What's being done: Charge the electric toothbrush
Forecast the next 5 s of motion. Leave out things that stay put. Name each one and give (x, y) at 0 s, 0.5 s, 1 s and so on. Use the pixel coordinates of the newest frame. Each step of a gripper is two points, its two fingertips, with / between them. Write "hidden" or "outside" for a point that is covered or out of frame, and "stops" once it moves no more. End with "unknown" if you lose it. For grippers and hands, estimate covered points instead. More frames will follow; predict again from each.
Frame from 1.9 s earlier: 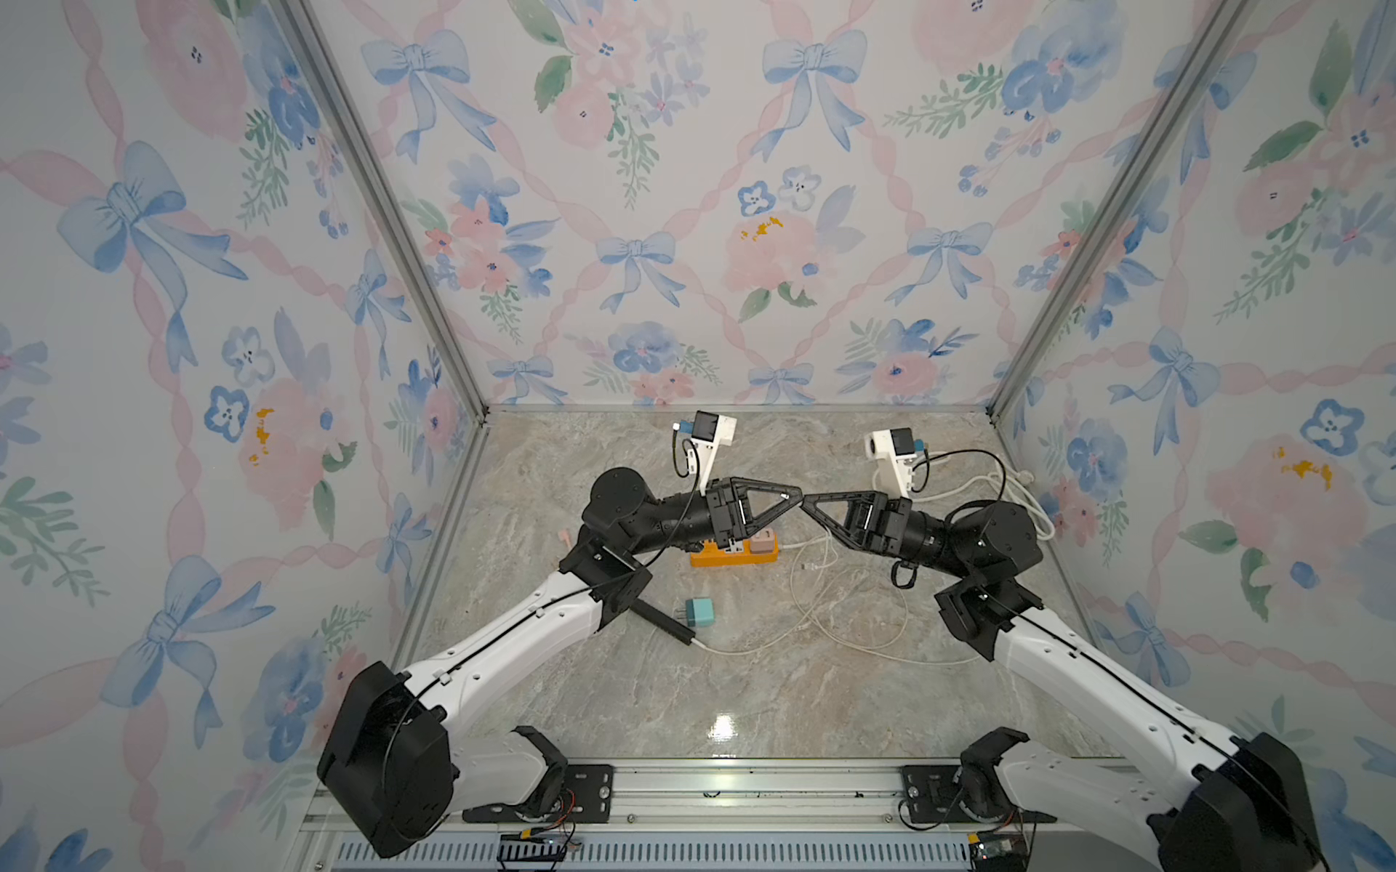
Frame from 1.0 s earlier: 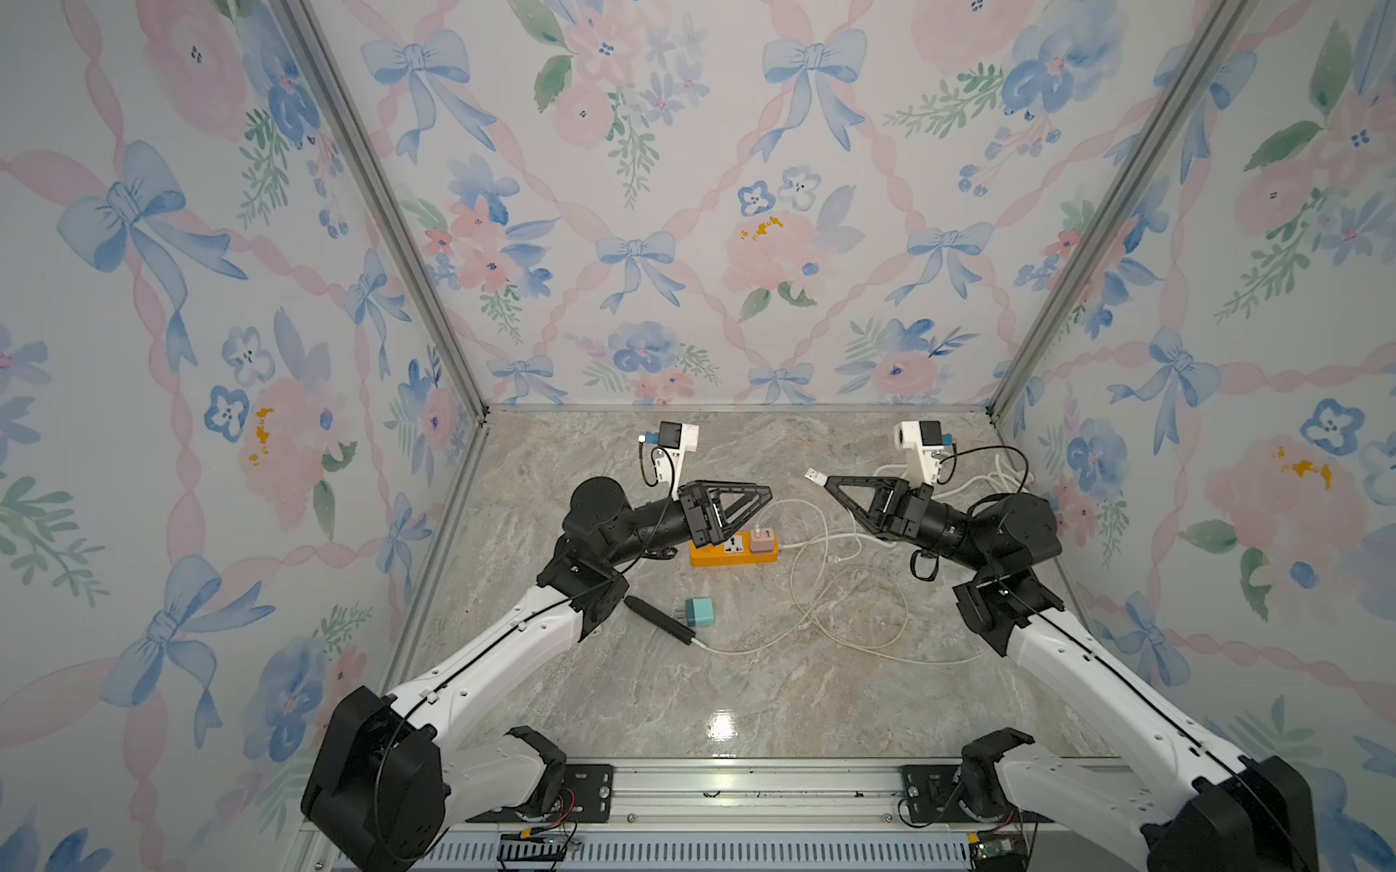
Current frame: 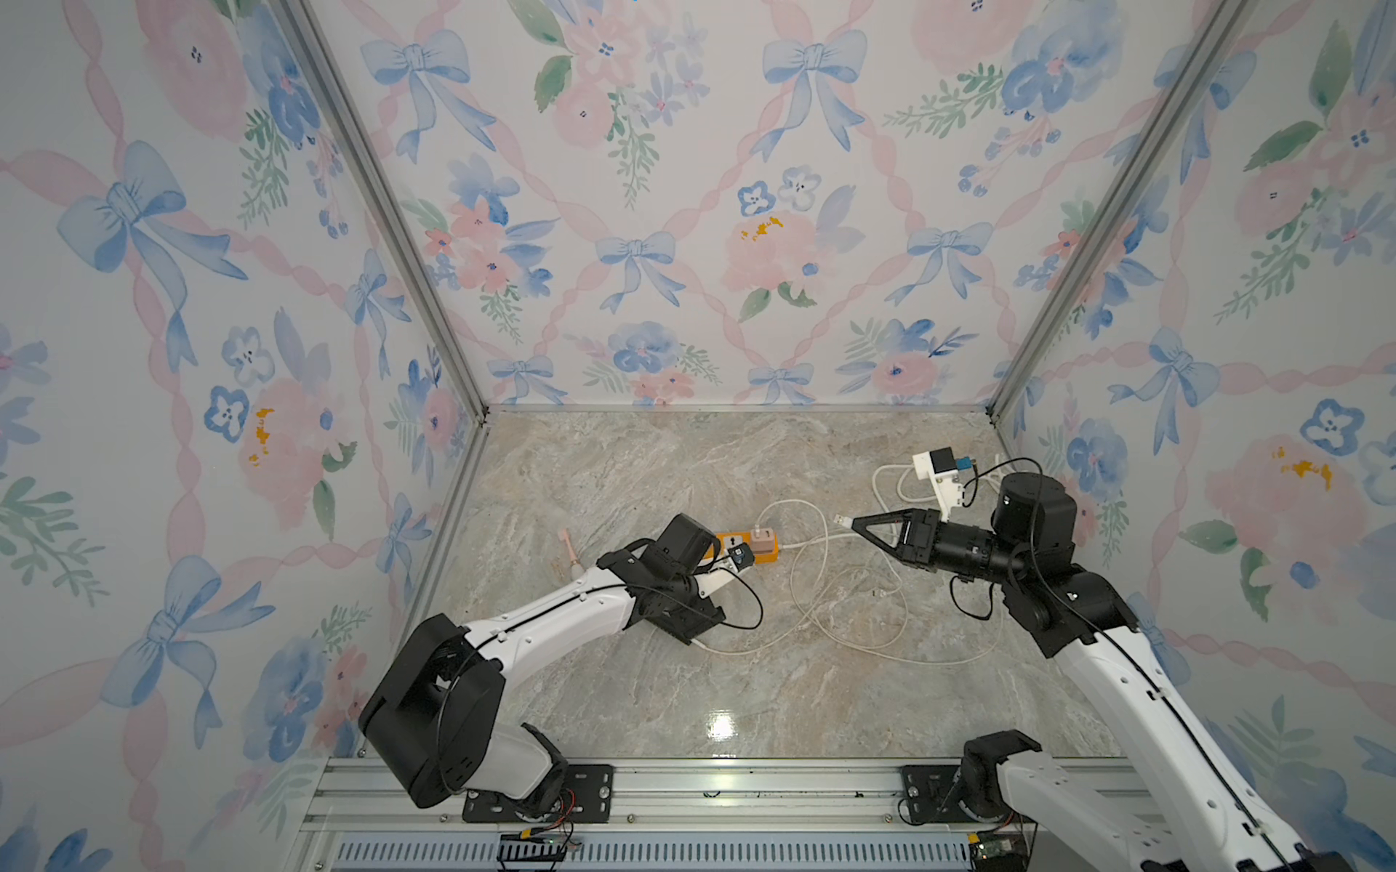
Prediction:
teal charger adapter: hidden hidden hidden (739, 536) (745, 525) (750, 513) (750, 514) (751, 517) (754, 526) (757, 532) (761, 556)
short white USB charging cable: (868, 580) (866, 579) (872, 576) (862, 584) (846, 579) (830, 571) (824, 571) (824, 573) (825, 579) (827, 582) (808, 592)
robot's left gripper: (696, 575)/(717, 617) (692, 595)/(700, 627) (696, 594)/(700, 616) (731, 517)/(737, 540) (735, 504)/(741, 520) (739, 502)/(745, 517) (741, 504)/(747, 518) (742, 504)/(745, 518) (752, 520)/(753, 532) (751, 523)/(754, 537) (742, 537)/(745, 559)
robot's right gripper: (854, 524)/(854, 525) (848, 526)/(849, 527) (858, 519)/(859, 520) (839, 533)/(839, 533) (808, 530)/(808, 530) (791, 516)/(791, 517) (784, 518)/(783, 518) (781, 521)/(781, 522) (782, 532)/(782, 533) (780, 529)/(780, 531) (880, 502)/(883, 521)

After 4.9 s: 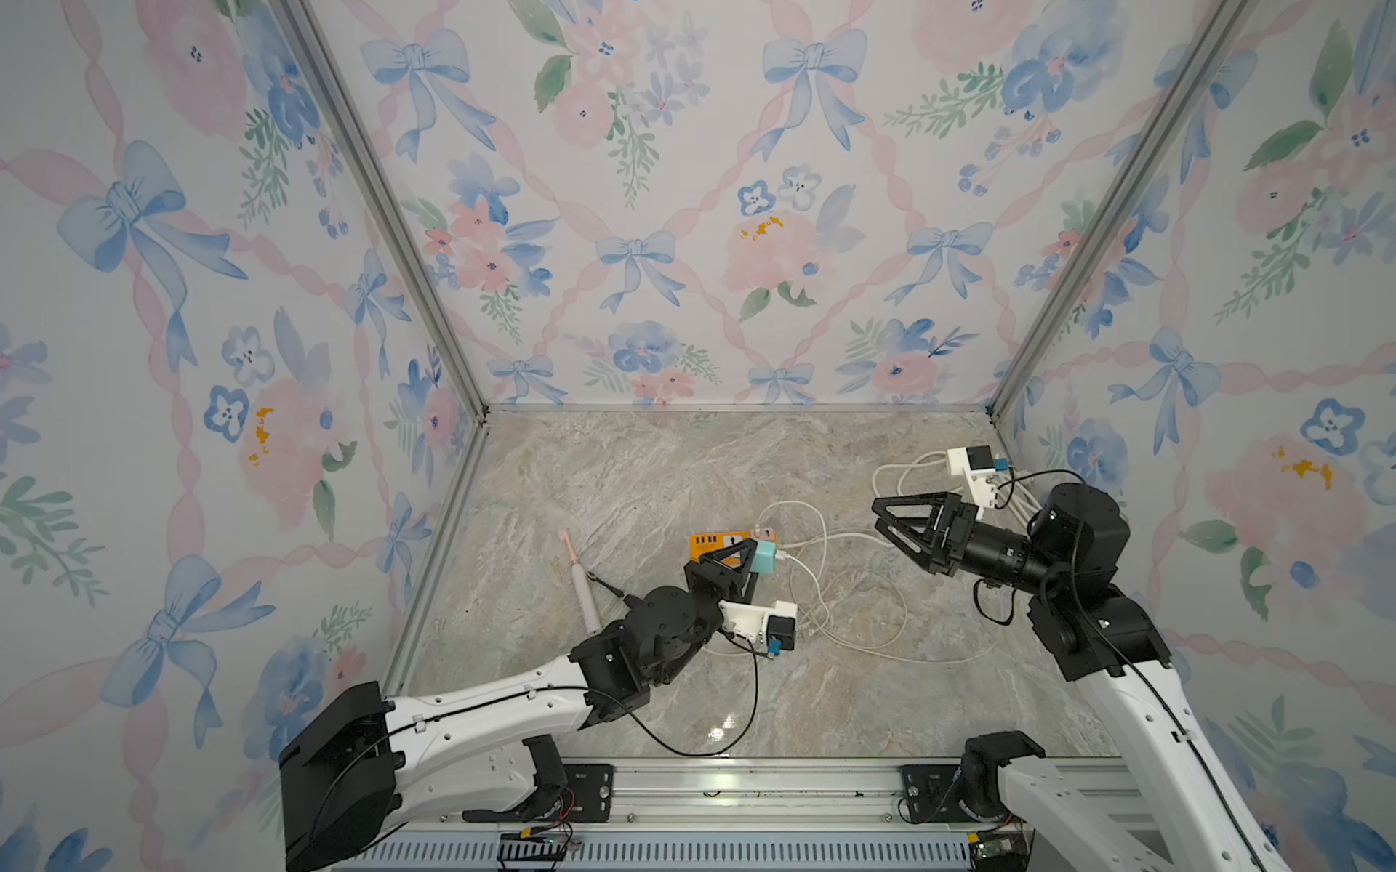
white electric toothbrush with pink head: (582, 589) (582, 589) (582, 589) (582, 589) (582, 589) (582, 589) (584, 548) (586, 506) (584, 491) (580, 488) (574, 483)
teal charger adapter: (761, 556) hidden hidden hidden hidden (685, 576) stops
short white USB charging cable: (816, 593) (757, 589) (742, 578) stops
robot's left gripper: (754, 543)/(756, 563) (706, 554)/(715, 577) (688, 581)/(697, 601) (678, 553)/(704, 597) (542, 562)/(571, 548) (574, 607)/(593, 594) (569, 573)/(578, 567) (592, 523)/(602, 519) (589, 523)/(600, 519) stops
robot's right gripper: (874, 503)/(876, 523) (873, 512)/(880, 536) (875, 518)/(883, 542) (871, 524)/(883, 546) (861, 520)/(875, 543) (858, 521)/(875, 540) (784, 579)/(813, 535) (770, 606)/(757, 576) (762, 617)/(748, 603) (756, 611)/(751, 606) (746, 613)/(745, 612)

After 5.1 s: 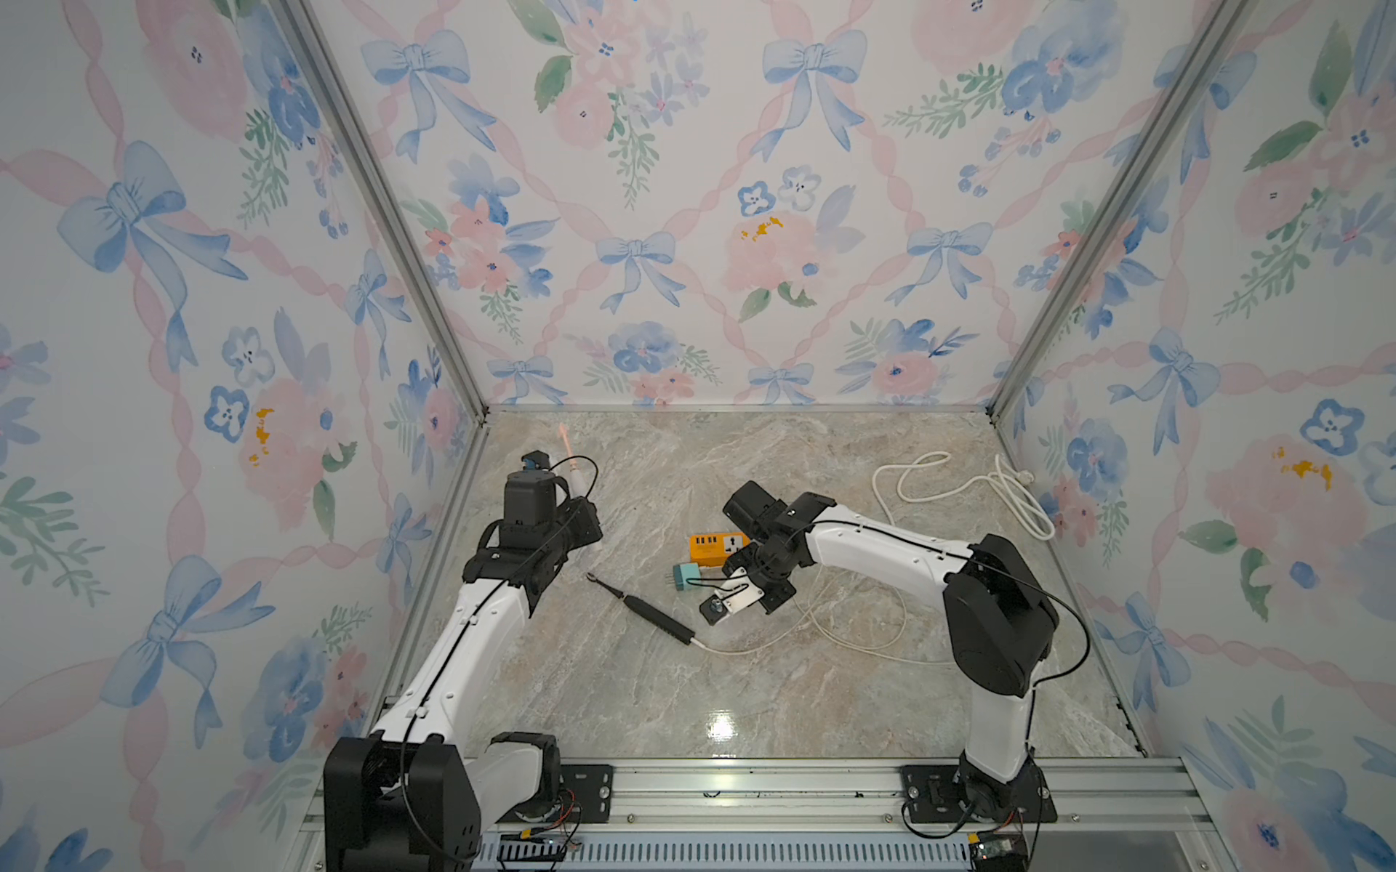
white electric toothbrush with pink head: (574, 482) (605, 442) (621, 436) (641, 392) (641, 386) (644, 392) (651, 419) (663, 467) (677, 465) (687, 426) (698, 388)
teal charger adapter: (685, 576) (678, 580) (676, 584) (676, 593) (683, 560) (691, 578) (724, 589) (760, 589) (737, 601) (737, 588) (737, 576)
short white USB charging cable: (735, 576) (712, 573) (681, 547) (672, 536) (691, 509) (713, 527) (735, 547) (742, 557) (726, 558) (726, 535) (726, 512)
robot's left gripper: (582, 512)/(592, 508) (611, 463)/(619, 460) (637, 470)/(642, 467) (649, 418)/(651, 418) (651, 410)/(650, 409) (668, 403)/(667, 400) (659, 444)/(665, 435) (669, 485)/(677, 477) (690, 492)/(699, 485) (701, 434)/(702, 431) (706, 411)/(703, 408)
robot's right gripper: (736, 607)/(735, 606) (682, 580)/(683, 579) (658, 523)/(658, 523) (673, 498)/(673, 499) (690, 488)/(690, 488) (709, 513)/(709, 513) (734, 522)/(735, 521) (728, 543)/(728, 542) (729, 537)/(729, 536) (727, 490)/(727, 490) (729, 478)/(728, 478)

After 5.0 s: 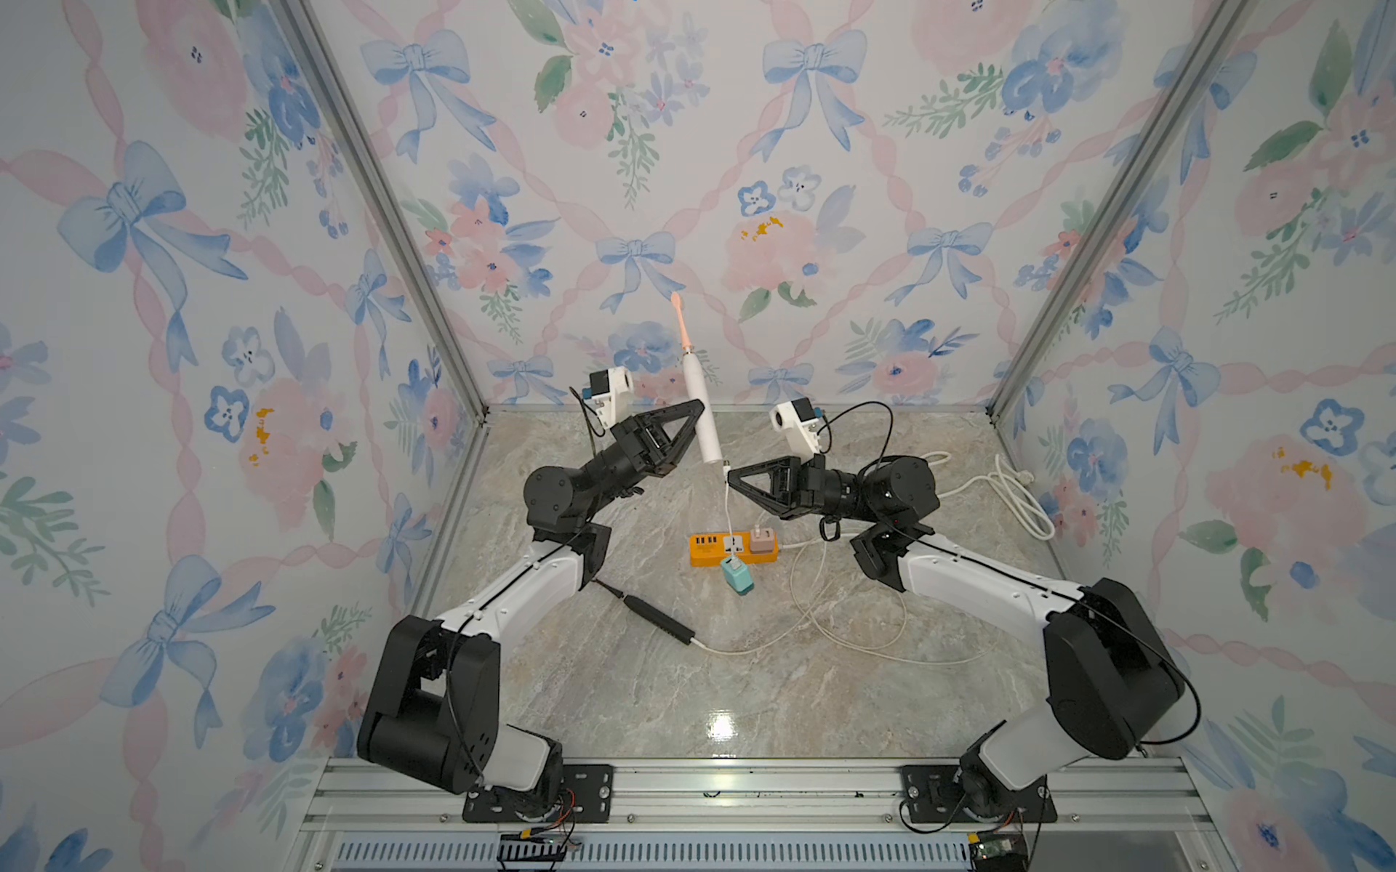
teal charger adapter: (737, 576) (687, 549) (722, 545) (707, 560) (713, 557) (717, 547) (713, 547) (710, 551) (711, 545) stops

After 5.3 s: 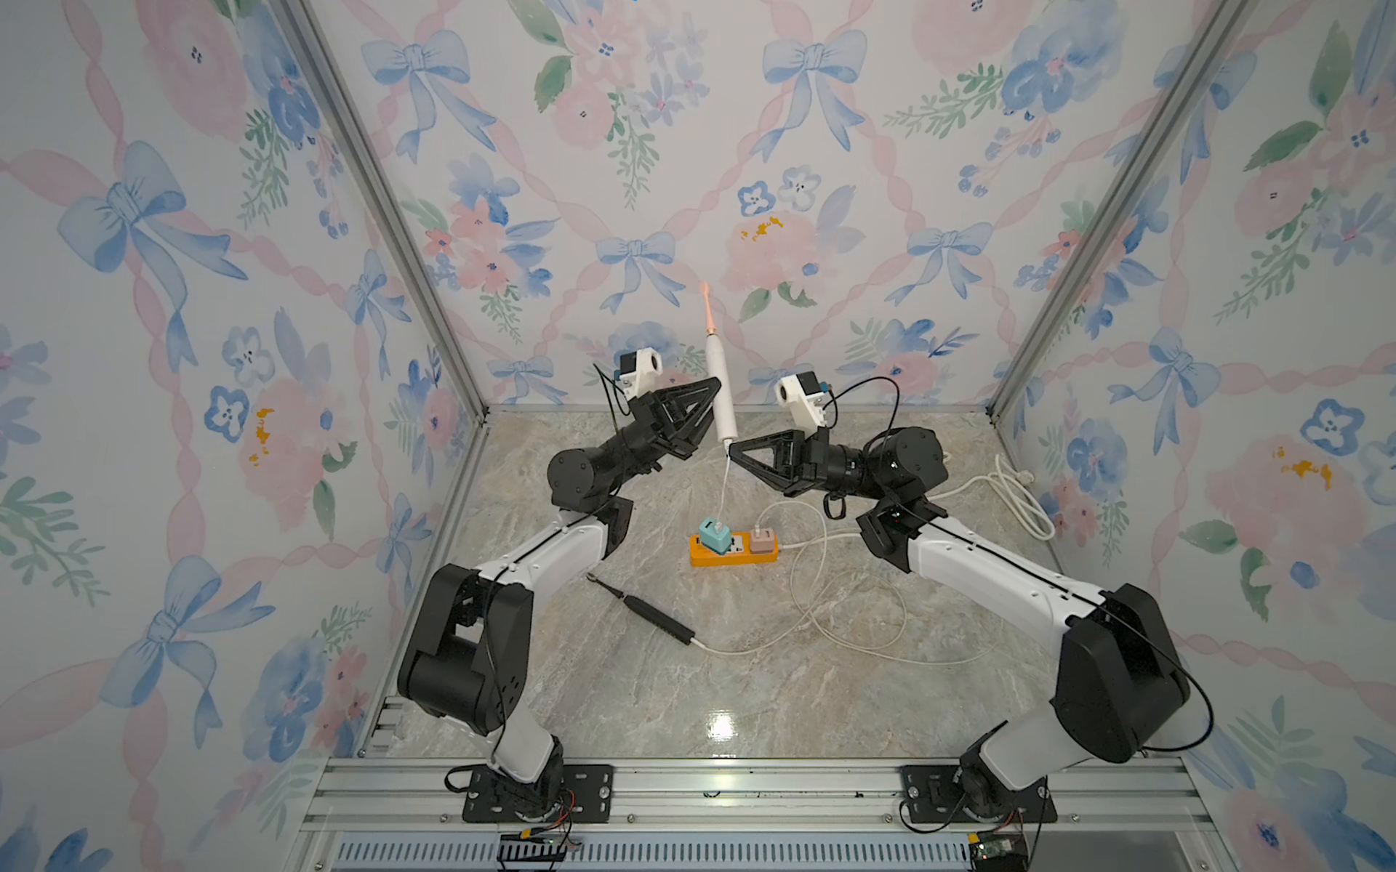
white electric toothbrush with pink head: (718, 371) (720, 368) (708, 377) (665, 395) (610, 444) (566, 532) (559, 553) stops
teal charger adapter: (713, 536) (726, 545) (729, 538) (683, 549) (646, 539) (643, 545) (643, 545) hidden hidden hidden hidden
short white USB charging cable: (726, 482) (731, 482) (731, 486) (683, 499) (640, 507) (615, 553) (613, 564) (613, 569) (615, 573) (617, 575) (624, 579)
robot's left gripper: (728, 393)/(723, 388) (732, 391)/(726, 386) (721, 405)/(718, 401) (674, 416)/(675, 412) (617, 459)/(622, 452) (572, 538)/(578, 531) (551, 547)/(576, 513) (523, 499)/(562, 472) (519, 511)/(561, 487) stops
robot's right gripper: (732, 448)/(732, 449) (735, 443)/(735, 444) (753, 436)/(749, 444) (784, 474)/(795, 476) (779, 487)/(799, 491) (748, 500)/(777, 501) (683, 516)/(720, 519) (619, 536)/(662, 543) (620, 532)/(656, 543) (644, 547)/(663, 550) (651, 547)/(671, 544)

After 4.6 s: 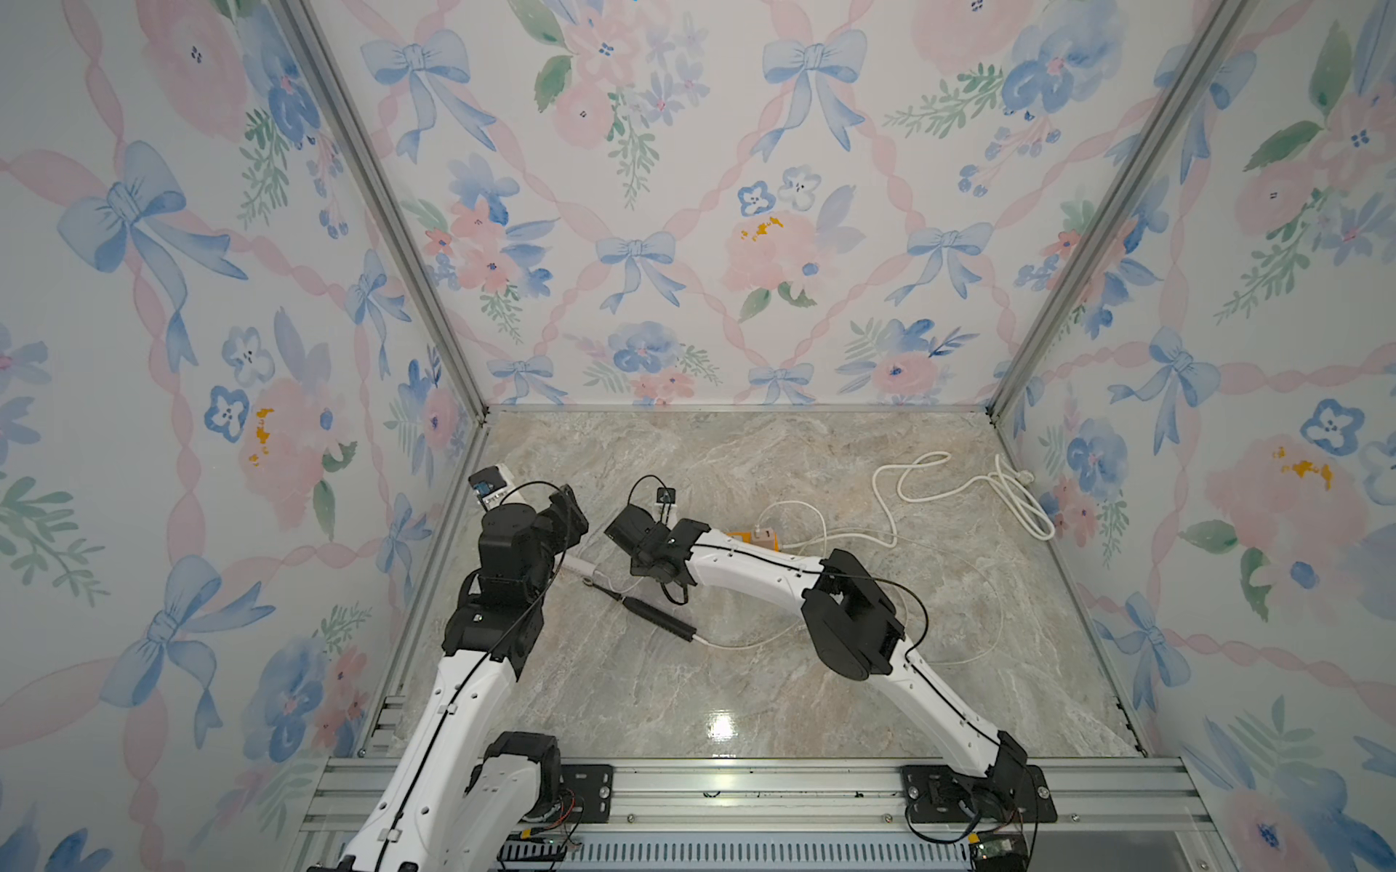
white electric toothbrush with pink head: (556, 556) (556, 556) (566, 558) (603, 570) (670, 582) (711, 580) stops
short white USB charging cable: (617, 576) (626, 580) (634, 575) (679, 571) (742, 570) (772, 569) (775, 586) (779, 598) stops
robot's left gripper: (526, 510)/(568, 488) (530, 511)/(572, 490) (538, 512)/(581, 493) (545, 511)/(587, 495) (558, 511)/(602, 497) stops
robot's right gripper: (650, 551)/(667, 552) (650, 545)/(669, 542) (655, 548)/(666, 545) (678, 536)/(686, 527) (748, 553)/(751, 541) (755, 561)/(753, 549) (736, 581)/(732, 555) (716, 588)/(715, 551) (728, 599)/(733, 559) (729, 583)/(737, 550) (734, 576)/(738, 562)

